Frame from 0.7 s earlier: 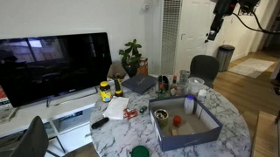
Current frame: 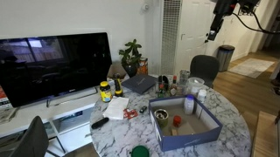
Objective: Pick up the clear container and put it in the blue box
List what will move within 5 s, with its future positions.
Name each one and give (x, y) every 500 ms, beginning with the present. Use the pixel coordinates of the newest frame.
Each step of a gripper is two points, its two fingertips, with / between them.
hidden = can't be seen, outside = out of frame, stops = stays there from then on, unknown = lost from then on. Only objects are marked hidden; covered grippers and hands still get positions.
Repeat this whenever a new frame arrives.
clear plastic container: (195, 86) (195, 86) (195, 86) (195, 86) (195, 86) (195, 86) (195, 86) (195, 86) (195, 86) (195, 83) (196, 79)
gripper: (212, 41)/(210, 40) (212, 41)/(210, 40) (212, 41)/(210, 40) (191, 48)/(186, 51) (194, 62)/(186, 65) (194, 63)/(186, 65) (202, 71)/(195, 75) (198, 78)/(194, 81) (198, 81)/(194, 85) (196, 86)/(195, 88) (195, 86)/(195, 86)

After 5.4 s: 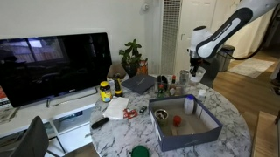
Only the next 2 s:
clear plastic container: (196, 76) (205, 72) (210, 82) (203, 92) (197, 105)
gripper: (194, 76)/(194, 77) (205, 69)/(204, 69) (217, 81)/(218, 82) (209, 89)/(210, 90) (205, 103)/(205, 103)

